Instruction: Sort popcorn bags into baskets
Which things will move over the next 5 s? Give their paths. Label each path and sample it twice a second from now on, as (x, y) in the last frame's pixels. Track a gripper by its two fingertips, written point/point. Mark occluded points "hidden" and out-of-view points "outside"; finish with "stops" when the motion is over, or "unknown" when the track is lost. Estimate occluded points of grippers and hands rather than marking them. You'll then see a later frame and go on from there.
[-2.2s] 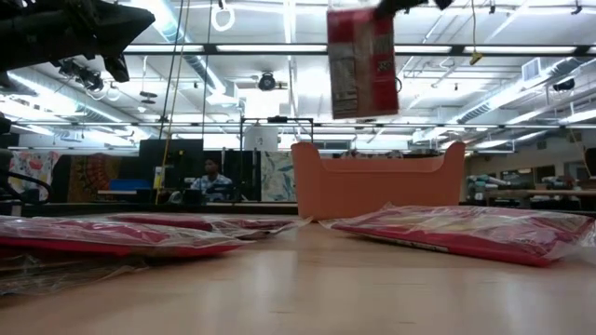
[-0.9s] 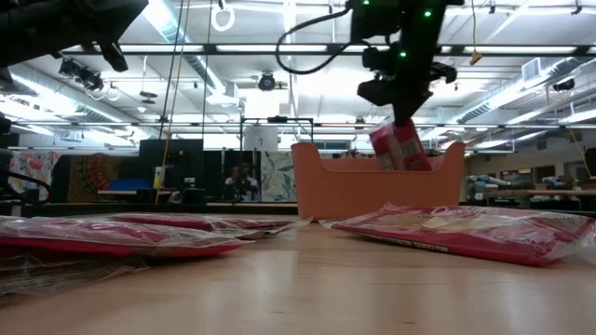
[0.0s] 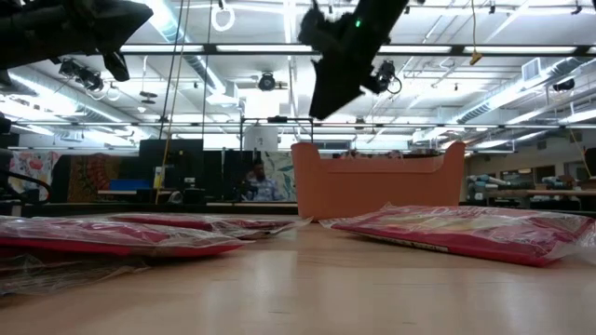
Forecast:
red wrapped popcorn bag: (466, 234) (466, 234) (466, 234) (466, 234) (452, 207) (435, 173) (401, 123) (384, 126) (384, 151) hidden hidden
robot's right gripper: (311, 117)/(318, 120) (329, 124)/(333, 127) (447, 158)/(455, 161) (482, 198)/(498, 204) (471, 229)/(483, 232) (466, 180)/(468, 181) (419, 99)/(420, 98) (392, 108)/(392, 106) (377, 128)/(377, 126) (378, 132)/(379, 127) (356, 118)/(360, 116)

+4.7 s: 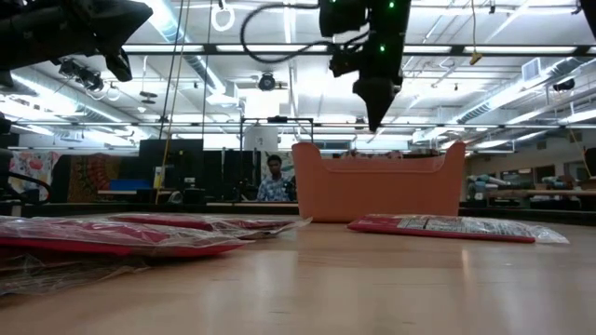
red wrapped popcorn bag: (454, 228) (454, 228) (454, 228) (457, 228) (452, 223) (400, 130) (382, 144) hidden hidden hidden hidden
robot's left gripper: (152, 11)/(150, 8) (152, 11)/(150, 8) (152, 11)/(150, 8) (152, 12)/(150, 9) (152, 12)/(150, 9) (152, 12)/(150, 10) (152, 12)/(150, 10) outside outside (177, 47)/(175, 44) (200, 110)/(199, 108)
robot's right gripper: (373, 131)/(375, 127) (364, 120)/(368, 120) (416, 185)/(419, 183) (432, 226)/(434, 220) (431, 224)/(431, 224) (395, 126)/(395, 126) (369, 116)/(370, 116) (382, 154)/(384, 151) (371, 93)/(374, 93) (364, 61)/(368, 63) (393, 54)/(394, 54)

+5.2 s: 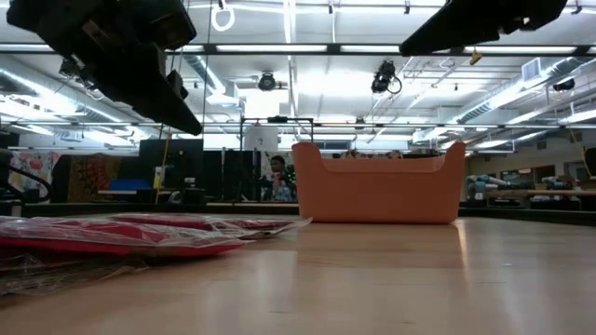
red wrapped popcorn bag: (203, 227) (203, 227) (203, 227) (200, 223) (247, 169) (328, 100) (365, 131) (369, 163) (369, 168) stops
robot's left gripper: (202, 131)/(197, 126) (203, 165)/(183, 173) (183, 197)/(156, 219) (172, 226)/(152, 243) (217, 167)/(216, 168) (331, 71)/(332, 71) (368, 119)/(368, 119) (361, 138)/(367, 142) (322, 97)/(318, 88) (116, 154)/(79, 149) (69, 155)/outside
robot's right gripper: (399, 53)/(400, 52) (395, 65)/(396, 63) (395, 66)/(395, 64) (395, 67)/(395, 66) (401, 60)/(403, 58) (437, 41)/(442, 38) (439, 38)/(444, 36) (439, 40)/(444, 38) (438, 42)/(443, 41) (435, 46)/(440, 45) (434, 47)/(439, 46)

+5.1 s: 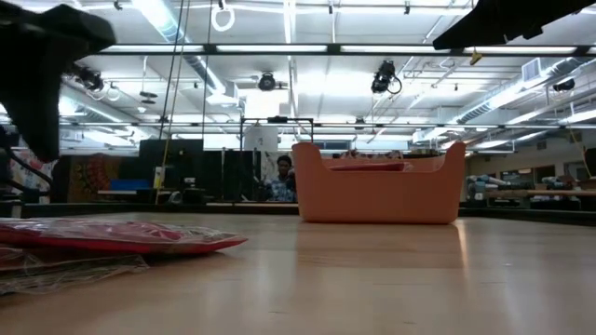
red wrapped popcorn bag: (110, 236) (110, 236) (112, 230) (185, 197) (275, 157) (366, 118) (383, 112) (373, 147) (371, 163) stops
robot's left gripper: (53, 164)/outside (41, 210)/outside (12, 238)/outside (151, 142)/(150, 142) (297, 77)/(297, 77) (340, 105)/(340, 105) (352, 88)/(352, 88) (348, 128)/(351, 130) (314, 110)/(306, 94) (44, 137)/outside outside

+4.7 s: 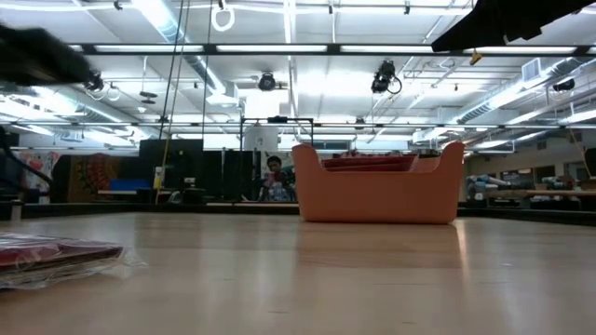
red wrapped popcorn bag: (39, 260) (39, 260) (33, 247) (92, 196) (264, 97) (347, 98) (362, 146) (361, 157) stops
robot's left gripper: outside outside outside outside (246, 83)/(245, 84) (337, 96)/(337, 97) (352, 136)/(353, 137) (336, 110)/(337, 109) (300, 96)/(299, 95) (233, 92)/(232, 91) (201, 90)/(201, 89)
robot's right gripper: (433, 49)/(437, 48) (429, 53)/(434, 52) (429, 54)/(434, 53) (429, 54)/(434, 53) (429, 55)/(434, 53) (429, 55)/(434, 53) (429, 55)/(434, 54) (443, 70)/(446, 68) (452, 85)/(453, 85) (440, 42)/(441, 43) (439, 35)/(440, 38)

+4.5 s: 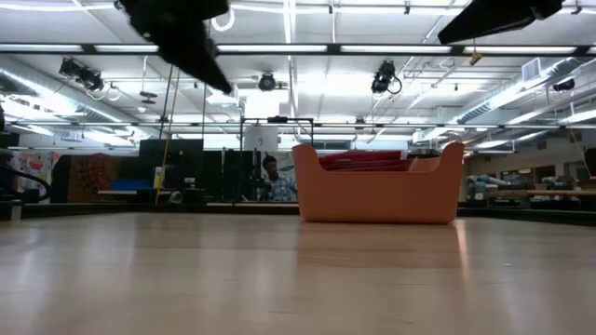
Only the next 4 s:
robot's left gripper: (233, 92)/(232, 91) (201, 90)/(201, 89) (182, 81)/(181, 81) (161, 86)/(160, 86) (144, 48)/(142, 48) (145, 56)/(143, 54) stops
robot's right gripper: (440, 42)/(441, 43) (439, 35)/(440, 38) (463, 70)/(464, 75) (467, 56)/(467, 62) (471, 32)/(469, 39) (466, 40)/(464, 47) stops

